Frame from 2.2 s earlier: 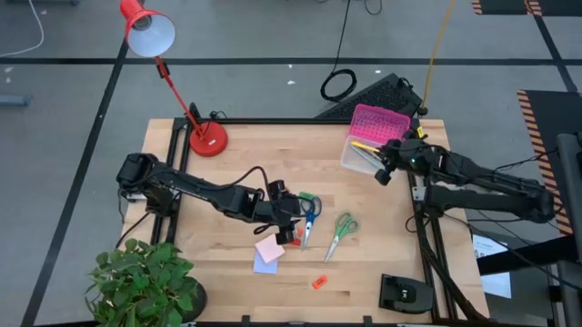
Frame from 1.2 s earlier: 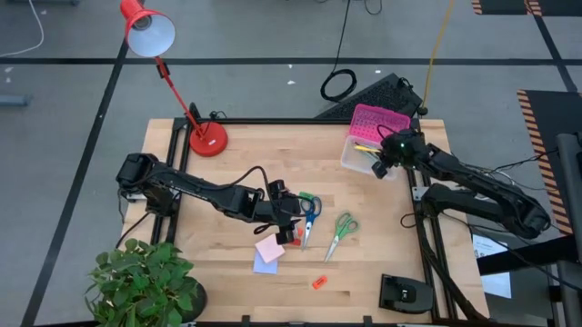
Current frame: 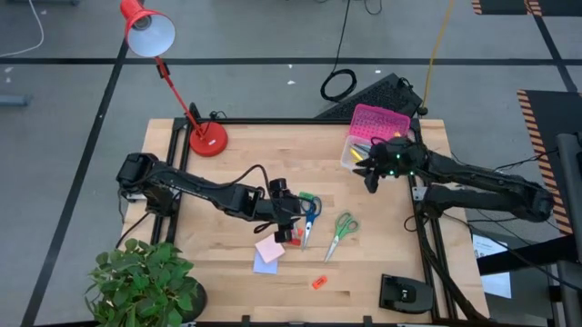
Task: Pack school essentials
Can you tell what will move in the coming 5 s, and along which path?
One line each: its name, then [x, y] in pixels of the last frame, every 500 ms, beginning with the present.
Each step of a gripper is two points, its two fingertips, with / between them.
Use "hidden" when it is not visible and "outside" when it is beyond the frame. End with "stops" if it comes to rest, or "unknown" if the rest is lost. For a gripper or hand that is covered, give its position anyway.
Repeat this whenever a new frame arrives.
robot's left gripper: [298, 201]/[300, 216] [287, 196]/[288, 211] [274, 193]/[276, 207] [268, 192]/[270, 205] [273, 190]/[275, 203] [277, 190]/[279, 204] [277, 190]/[279, 204] [277, 190]/[279, 204] [278, 190]/[280, 204] [283, 189]/[285, 203] [283, 189]/[285, 203]
robot's right gripper: [353, 171]/[355, 165] [338, 198]/[338, 190] [323, 217]/[321, 211] [318, 220]/[316, 213] [316, 219]/[313, 210] [321, 219]/[320, 216] [322, 221]/[322, 219] [327, 222]/[326, 221] [333, 211]/[333, 211] [334, 210]/[333, 208] [331, 210]/[329, 202]

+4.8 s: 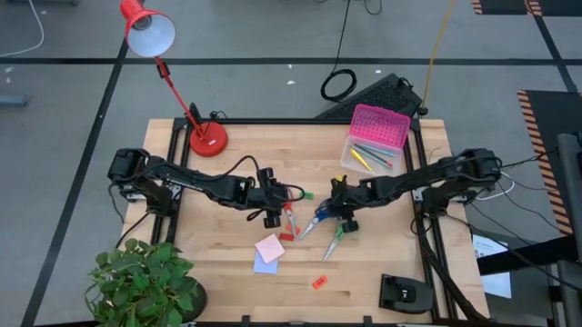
blue scissors: [321, 214] [321, 214] [321, 214] [321, 214] [326, 214] [332, 208] [342, 193] [351, 176] [361, 158] [371, 145] [372, 144]
robot's right gripper: [330, 212]/[328, 206] [333, 210]/[330, 203] [333, 212]/[330, 205] [333, 210]/[332, 207] [335, 209]/[333, 205] [342, 207]/[341, 203] [355, 194]/[355, 189] [361, 179]/[362, 175] [373, 160]/[375, 156] [384, 151]/[387, 147] [384, 151]/[387, 147]

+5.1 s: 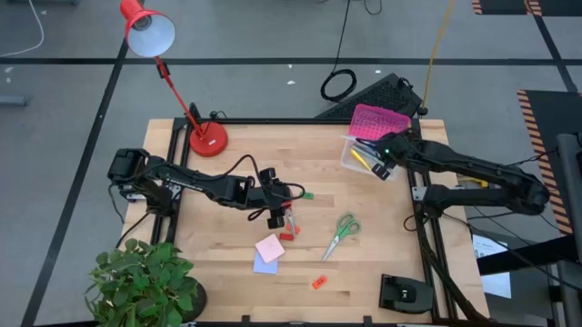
blue scissors: [372, 144] [372, 147] [373, 153] [375, 156] stops
robot's left gripper: [288, 189]/[290, 204] [288, 189]/[290, 204] [289, 189]/[291, 204] [289, 189]/[292, 204] [289, 189]/[292, 204] [279, 194]/[280, 208] [277, 196]/[274, 209] [279, 196]/[277, 209] [278, 197]/[276, 208] [274, 198]/[273, 204] [273, 201]/[273, 203]
robot's right gripper: [384, 152]/[387, 148] [387, 154]/[390, 151] [390, 156]/[393, 153] [389, 160]/[392, 157] [386, 163]/[392, 156] [376, 171]/[381, 163] stops

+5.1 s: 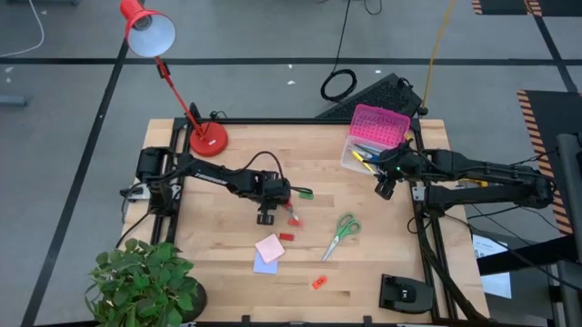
red scissors: [286, 199] [288, 194] [290, 190] [292, 185] [299, 180] [306, 175] [307, 174] [308, 174] [312, 174] [321, 168] [332, 165]
robot's left gripper: [272, 202]/[272, 202] [273, 202]/[273, 203] [273, 194]/[273, 195] [281, 183]/[281, 184] [293, 170]/[293, 171] [294, 171]/[294, 172] [297, 171]/[297, 172] [298, 172]/[298, 172] [300, 169]/[302, 178] [308, 172]/[312, 184] [320, 187]/[324, 201]
robot's right gripper: [375, 175]/[379, 166] [374, 174]/[379, 166] [369, 171]/[374, 163] [350, 173]/[354, 165] [340, 183]/[342, 174] [322, 196]/[323, 185] [318, 190]/[320, 180] [319, 186]/[319, 185] [321, 183]/[321, 183] [336, 176]/[336, 175] [347, 171]/[347, 171]

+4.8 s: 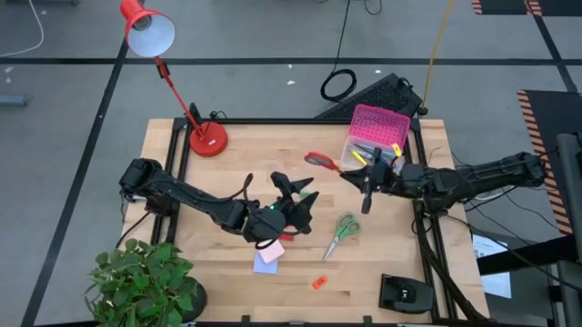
red scissors: [327, 164] [338, 166] [351, 170] [351, 176] [344, 183] [339, 187] [334, 188] [329, 190] stops
robot's left gripper: [313, 178]/[319, 190] [325, 200]/[329, 215] [340, 205]/[340, 222] [336, 190]/[339, 208] [337, 185]/[340, 212] [338, 186]/[340, 208] [339, 184]/[340, 203] [339, 189]/[340, 202] [340, 196]/[340, 201] stops
robot's right gripper: [341, 173]/[341, 173] [352, 171]/[352, 171] [359, 181]/[359, 181] [355, 185]/[355, 185] [346, 192]/[346, 192] [342, 196]/[342, 195] [338, 197]/[338, 197] [330, 201]/[330, 200] stops

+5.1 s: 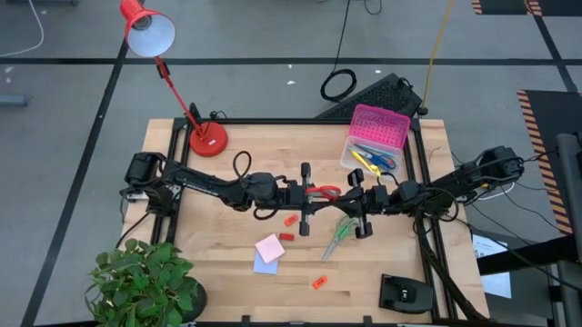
red scissors: [326, 194] [327, 195] [322, 189] [315, 180] [310, 184] [306, 192] [305, 196] stops
robot's left gripper: [340, 199]/[340, 201] [339, 199]/[339, 201] [330, 185]/[330, 187] [313, 181]/[313, 182] [299, 182]/[299, 184] [296, 190]/[296, 192] [296, 191]/[296, 193] [289, 191]/[289, 192] stops
robot's right gripper: [330, 200]/[330, 200] [328, 202]/[328, 195] [335, 197]/[335, 180] [336, 193]/[340, 175] [326, 194]/[330, 176] [313, 197]/[315, 189] [313, 197]/[313, 194] [313, 202]/[314, 190] [304, 204]/[305, 193] [305, 195]/[305, 194] [304, 201]/[305, 191]

